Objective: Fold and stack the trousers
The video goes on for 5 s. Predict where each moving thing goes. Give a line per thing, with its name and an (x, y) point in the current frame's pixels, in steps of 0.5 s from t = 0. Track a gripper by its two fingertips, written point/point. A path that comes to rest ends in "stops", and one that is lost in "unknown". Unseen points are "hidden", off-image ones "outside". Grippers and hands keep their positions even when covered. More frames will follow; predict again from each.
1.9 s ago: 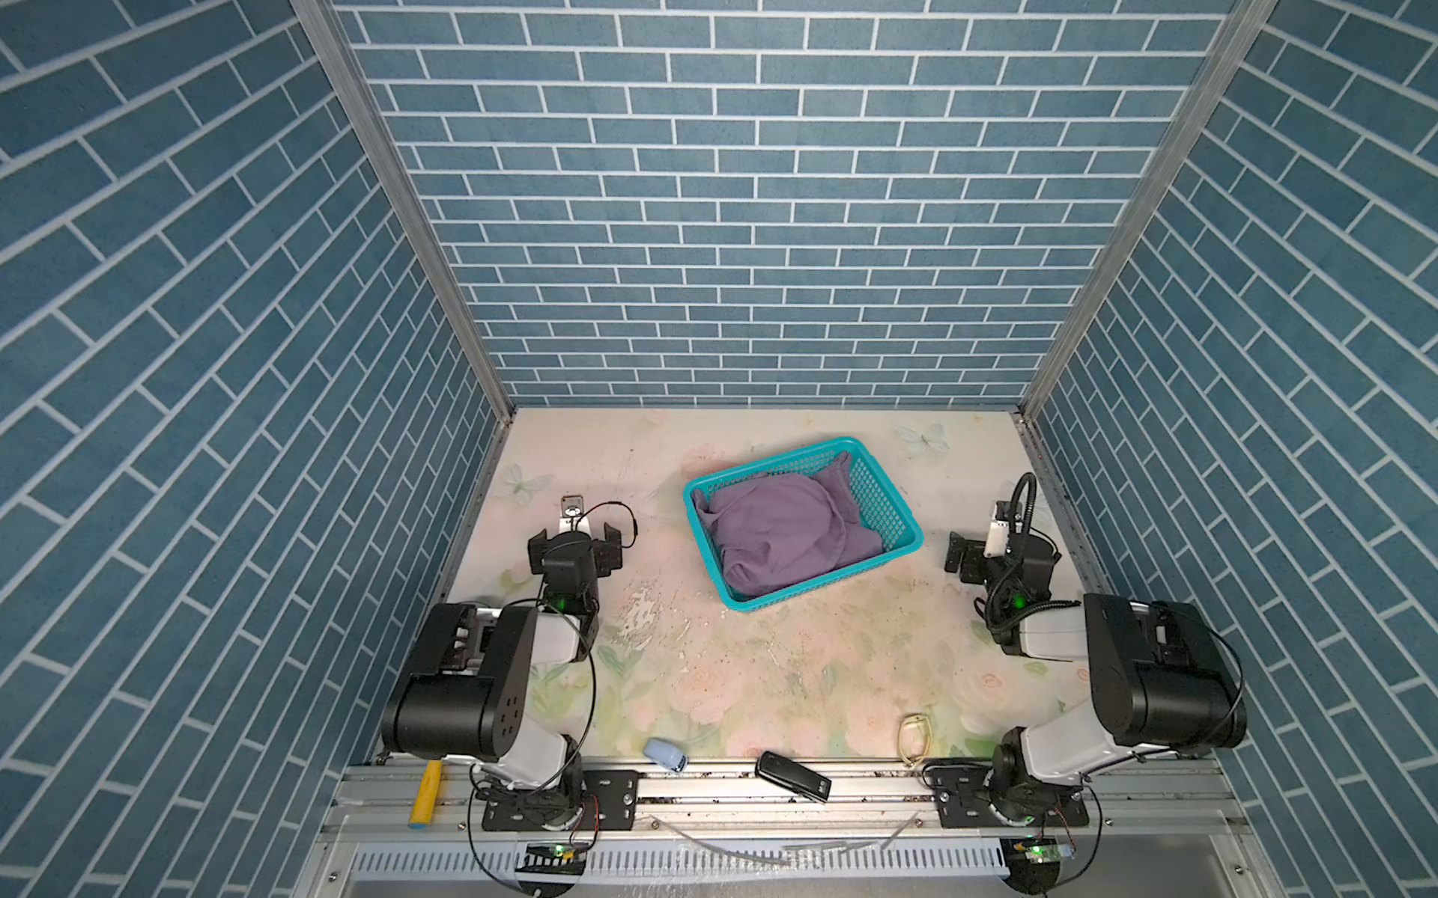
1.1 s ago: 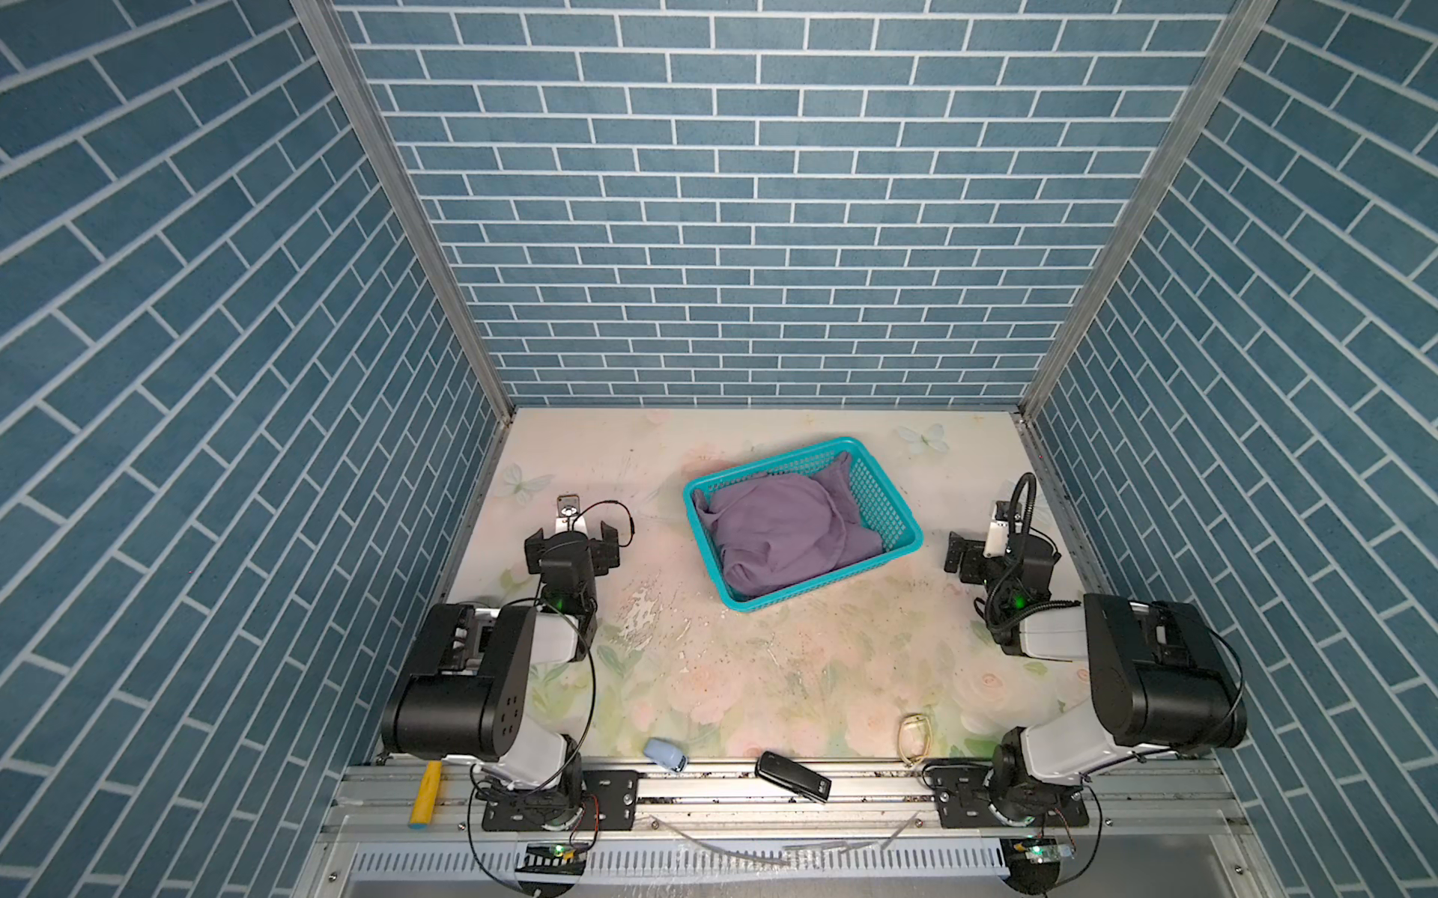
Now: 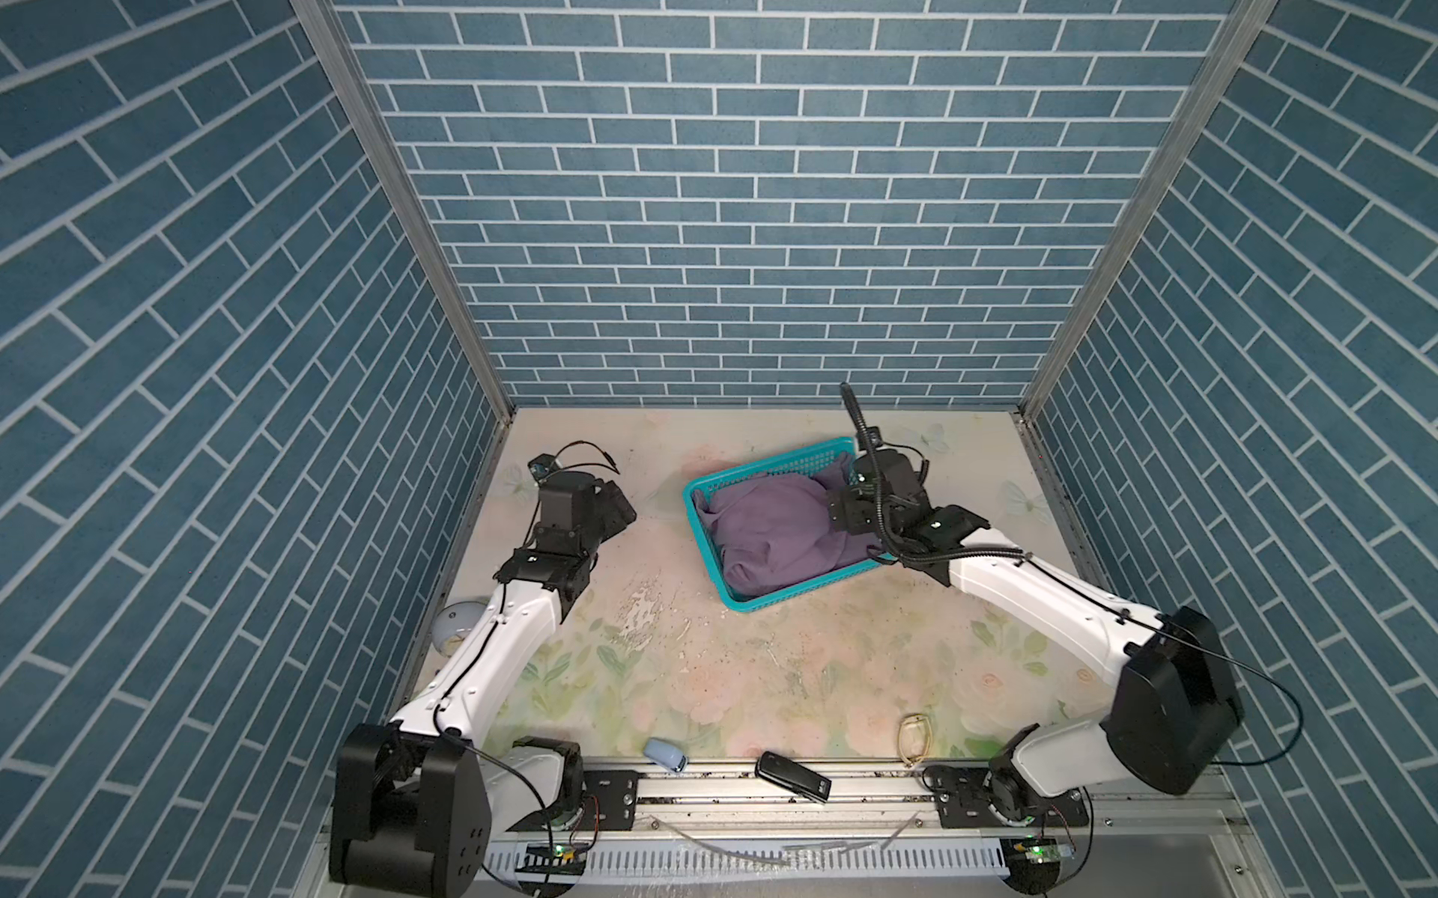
purple trousers: (784, 528) (792, 524) (832, 510) (821, 445) (762, 495) (765, 537) (777, 541) (777, 543) (773, 540) (749, 540) (719, 545)
teal plastic basket: (802, 523) (809, 519) (846, 508) (905, 499) (920, 496) stops
robot's left gripper: (580, 515)/(620, 491) (669, 535)/(704, 521) (746, 524)/(779, 514) (808, 493)/(852, 488) (630, 491)/(682, 466) (687, 512)/(740, 494) (816, 528)/(868, 540) (829, 531)/(868, 545) (712, 517)/(760, 515) (604, 507)/(660, 486) (582, 522)/(640, 498)
robot's right gripper: (836, 493)/(892, 484) (757, 531)/(801, 521) (830, 483)/(835, 484) (852, 334)/(859, 333) (684, 433)/(690, 429) (778, 462)/(824, 455) (893, 487)/(929, 506) (875, 497)/(897, 513) (854, 515)/(854, 515) (718, 449)/(718, 449) (725, 489)/(760, 489)

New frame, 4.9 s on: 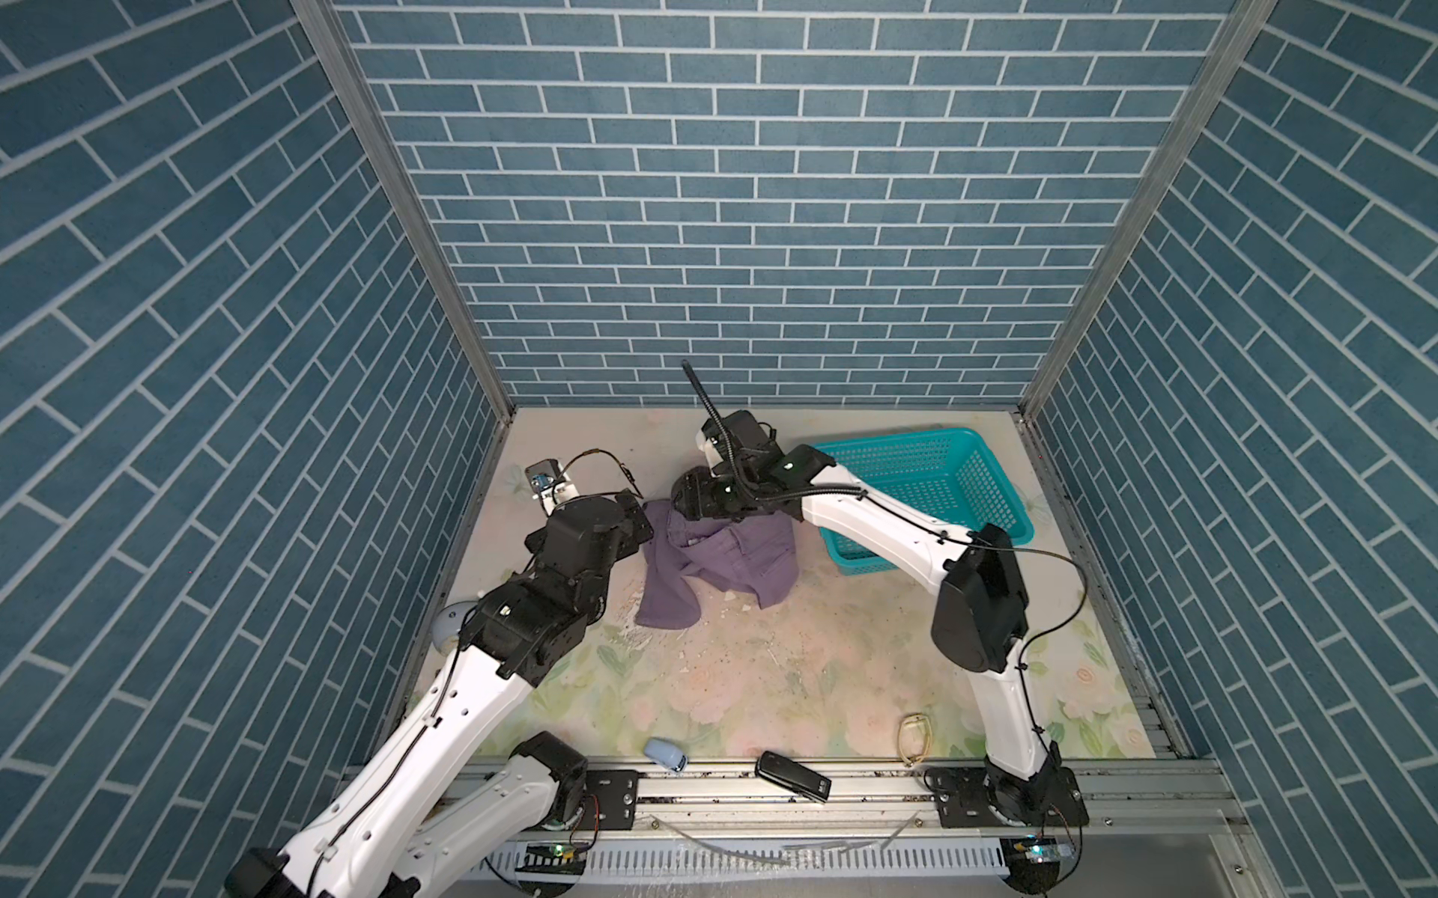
purple trousers: (719, 546) (719, 543) (719, 543) (719, 543) (719, 543) (719, 543) (719, 543) (719, 543) (718, 540) (711, 522) (677, 510)
teal plastic basket: (919, 498) (919, 498) (921, 498) (948, 483) (973, 440) (966, 422) stops
robot's left gripper: (568, 520)/(628, 494) (626, 523)/(680, 505) (633, 520)/(687, 503) (636, 522)/(690, 505) (634, 523)/(687, 506) (630, 523)/(683, 505) (648, 529)/(703, 516) (703, 534)/(753, 532) (746, 528)/(752, 528) (760, 415)/(763, 415) (693, 338)/(697, 338)
robot's right gripper: (675, 502)/(708, 502) (811, 522)/(847, 522) (811, 547)/(842, 540) (855, 524)/(862, 523) (880, 469)/(887, 467) (880, 446)/(886, 444) (877, 447)/(915, 440) (859, 485)/(912, 480) (868, 540)/(913, 540) (800, 584)/(847, 570) (690, 537)/(738, 522)

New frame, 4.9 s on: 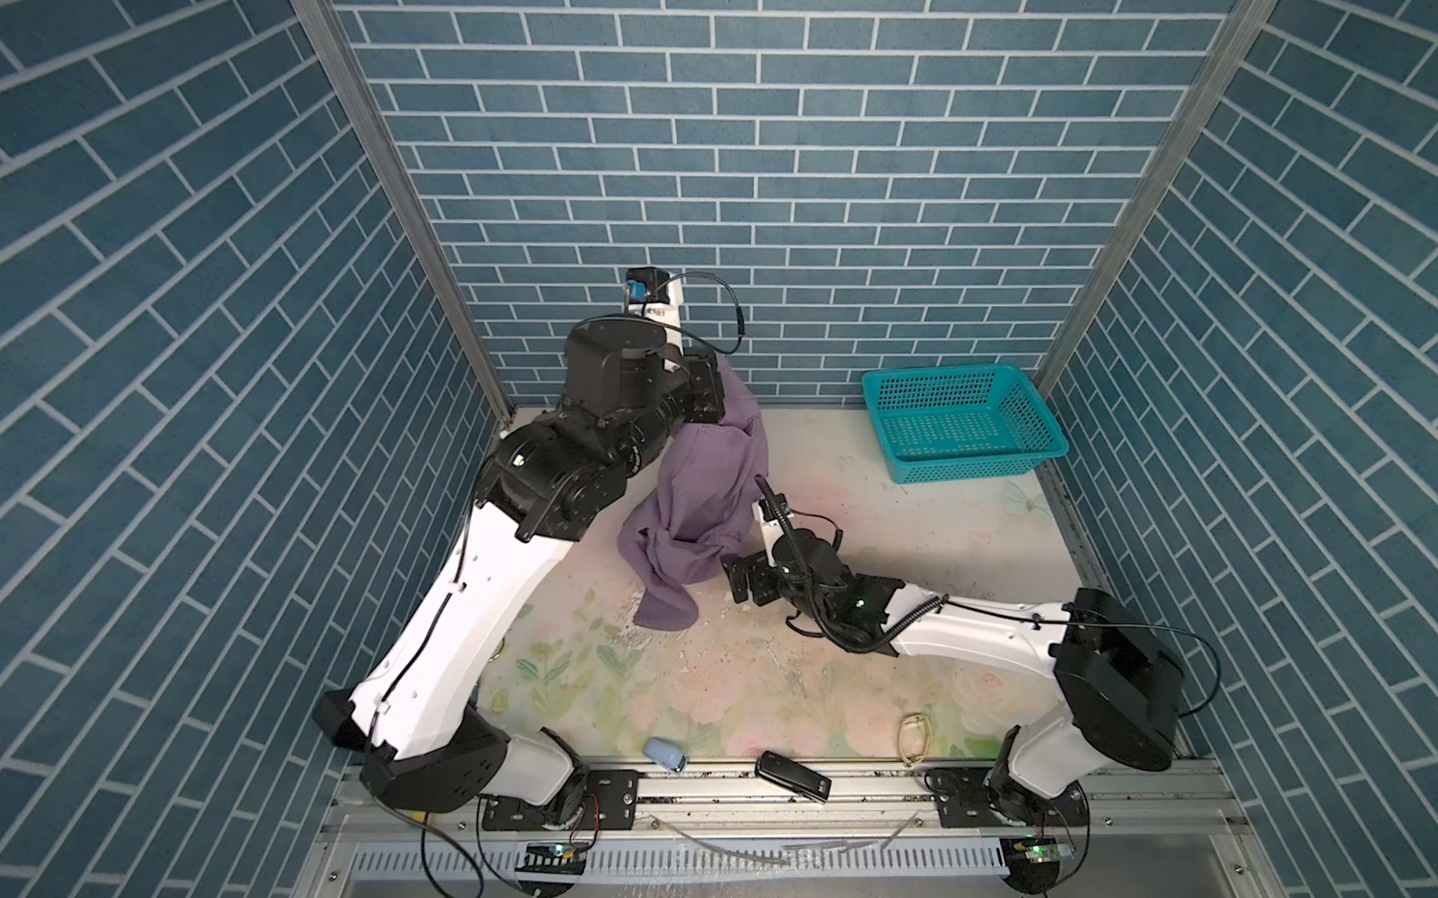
purple trousers: (697, 494) (686, 505) (803, 417) (813, 489) (797, 545) (789, 560) (783, 568) (777, 575) (777, 574) (773, 562) (755, 504)
robot's left gripper: (707, 353)/(711, 353) (674, 308)/(678, 308) (646, 279)/(650, 279) (609, 410)/(612, 409) (569, 557)/(576, 552) (550, 597)/(589, 564) (656, 522)/(690, 504) (675, 529)/(711, 511) (679, 544)/(705, 529) (683, 510)/(683, 509) (639, 388)/(639, 388)
robot's right gripper: (722, 559)/(772, 542) (662, 488)/(679, 484) (867, 296)/(869, 296) (817, 486)/(819, 486) (783, 576)/(809, 574) (803, 593)/(845, 582) (826, 587)/(846, 582) (877, 553)/(905, 550) (889, 550)/(918, 547) (898, 548)/(928, 546) (858, 562)/(891, 557)

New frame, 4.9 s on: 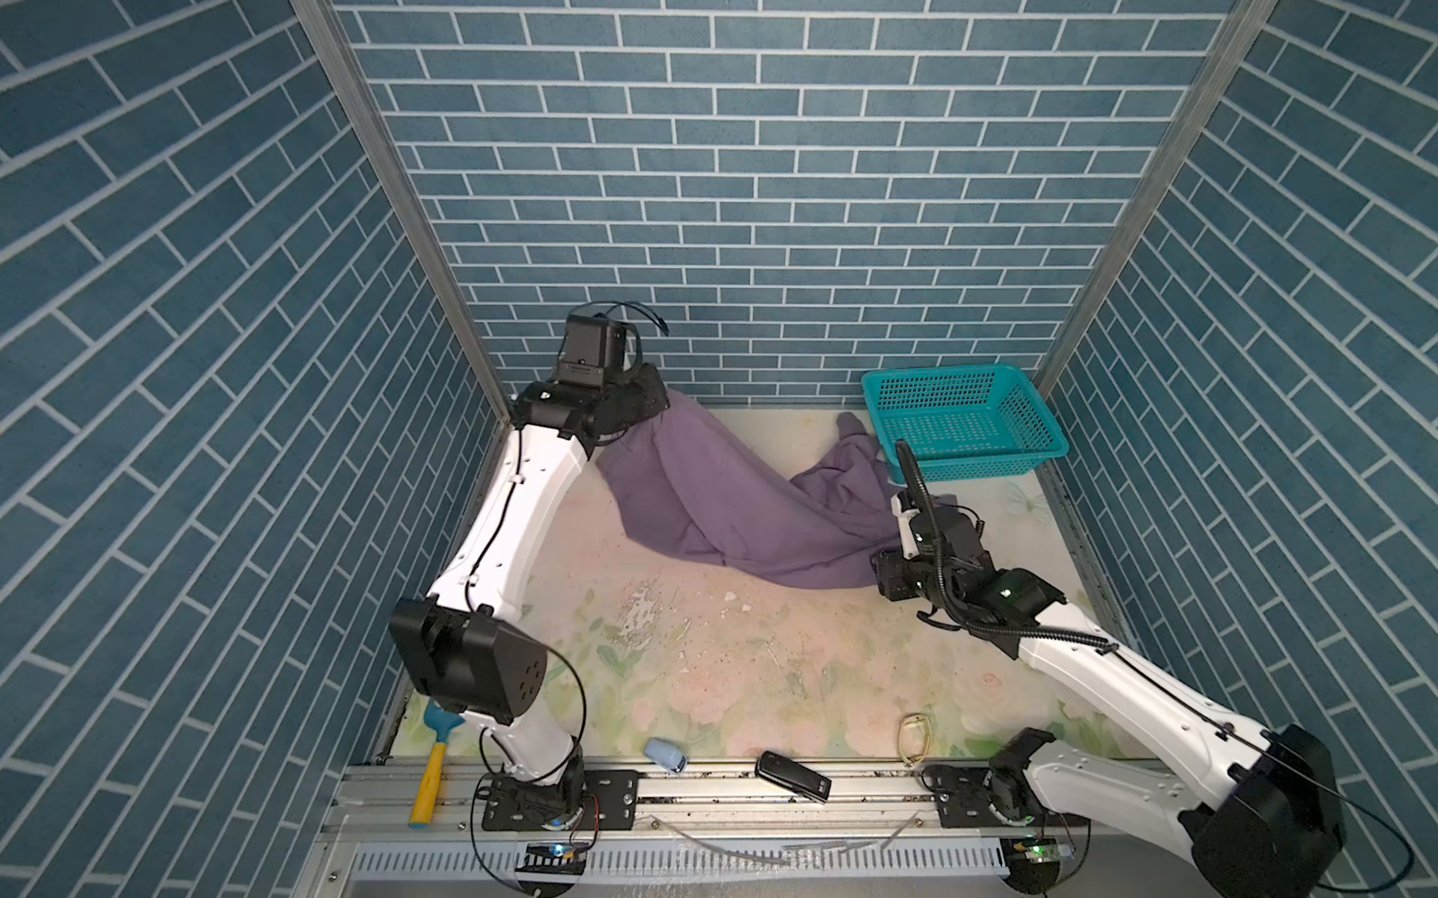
purple trousers: (759, 503) (743, 509) (727, 515) (723, 519) (715, 505) (737, 531) (749, 551) (747, 554) (747, 561) stops
robot's left gripper: (653, 394)/(654, 394) (595, 411)/(596, 411) (545, 441)/(546, 441) (540, 446)/(541, 445) (546, 441)/(547, 441) (513, 471)/(514, 470) (532, 526)/(532, 525) (521, 467)/(522, 466) (548, 581)/(548, 580) (532, 603)/(533, 602) (536, 608)/(537, 607)
robot's right gripper: (871, 558)/(902, 555) (833, 567)/(867, 562) (908, 525)/(924, 527) (895, 522)/(923, 527) (903, 511)/(904, 511) (980, 521)/(981, 521) (987, 568)/(987, 568) (999, 474)/(999, 474) (990, 595)/(990, 596) (1008, 608)/(1029, 633) (975, 562)/(990, 577)

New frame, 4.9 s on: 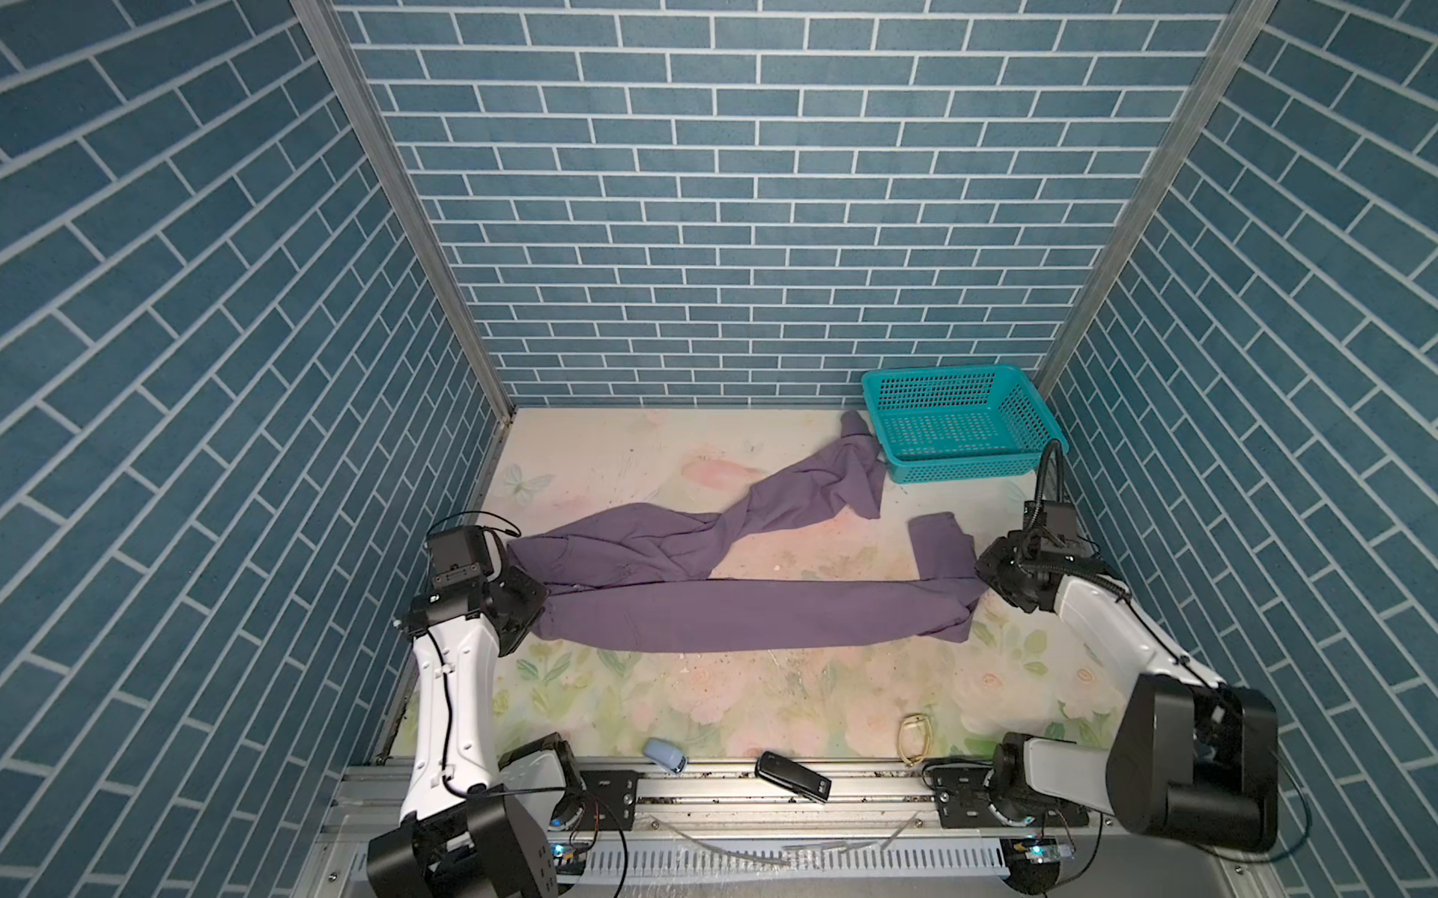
purple trousers: (744, 575) (738, 542) (732, 509) (737, 532) (744, 568) (744, 568) (738, 535) (728, 480) (756, 555) (763, 571) (767, 581)
robot's left gripper: (536, 608)/(536, 607) (538, 609)/(539, 608) (522, 518)/(523, 517) (511, 539)/(512, 538) (500, 552)/(500, 551) (503, 555)/(503, 554) (506, 555)/(507, 554) (464, 461)/(464, 460) (509, 579)/(509, 579) (529, 640)/(537, 622) (531, 633)/(537, 621)
robot's right gripper: (982, 566)/(996, 579) (969, 573)/(987, 588) (1003, 465)/(1004, 465) (1007, 572)/(1007, 573) (1007, 576)/(1028, 600) (973, 546)/(996, 565) (968, 558)/(968, 558) (1045, 439)/(1046, 439) (1032, 602)/(1033, 602) (1040, 607)/(1058, 628) (1042, 581)/(1070, 609)

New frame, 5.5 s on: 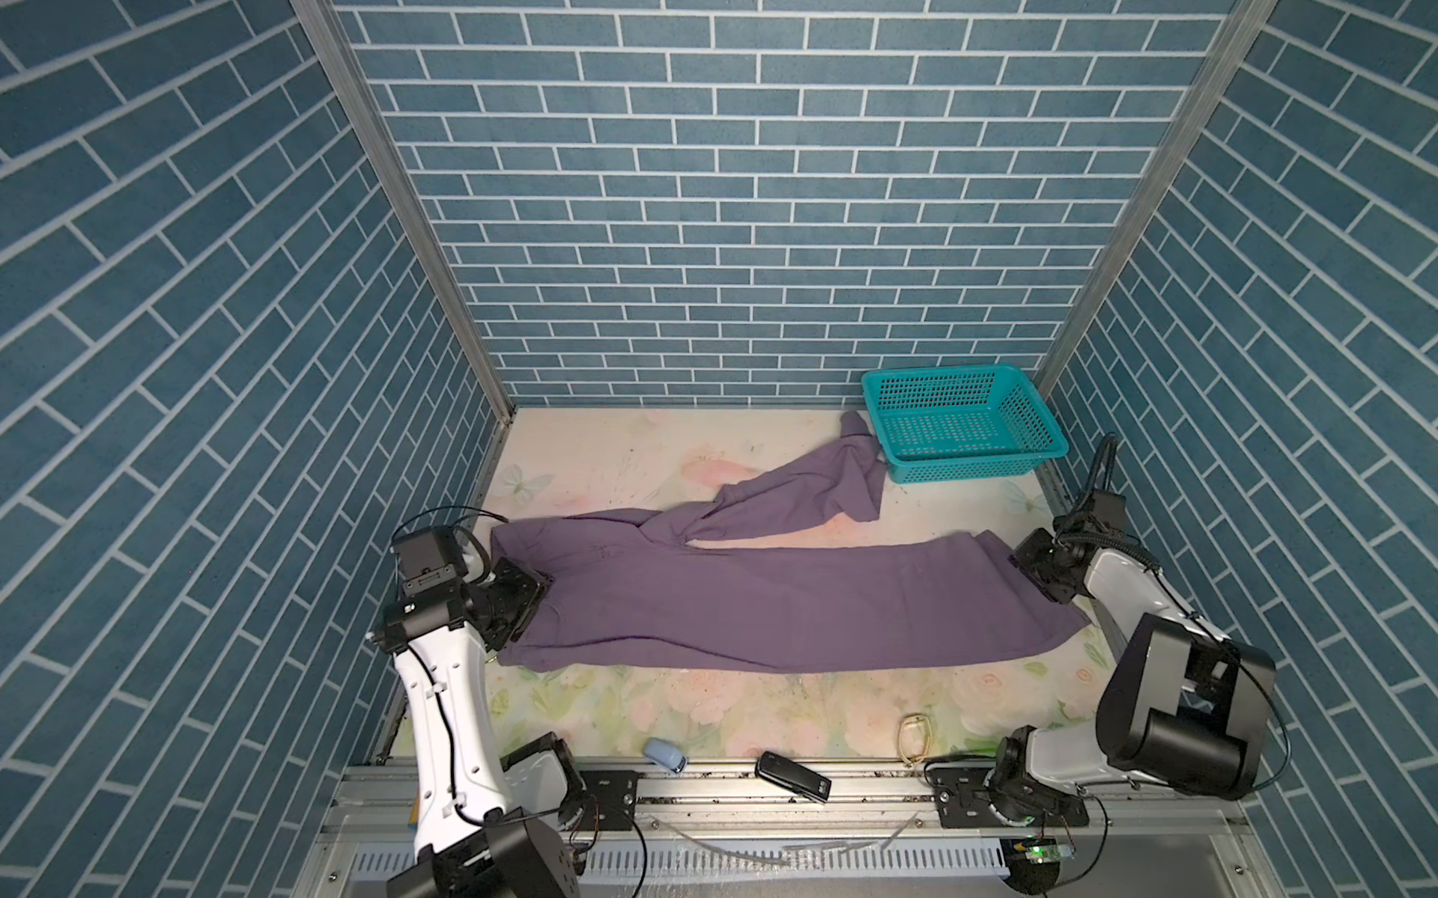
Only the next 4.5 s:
robot's left gripper: (538, 603)/(552, 578) (535, 611)/(557, 578) (528, 613)/(554, 577) (514, 600)/(542, 565) (507, 581)/(540, 548) (509, 563)/(544, 533) (518, 560)/(549, 531) (544, 560)/(564, 541) (569, 539)/(569, 539) (576, 528)/(604, 509)
robot's right gripper: (1014, 556)/(1033, 576) (996, 538)/(1019, 558) (988, 539)/(1004, 552) (1025, 547)/(1035, 557) (1040, 518)/(1052, 533) (911, 471)/(945, 481) (798, 476)/(827, 475) (766, 498)/(791, 495) (790, 551)/(808, 549) (792, 515)/(822, 513)

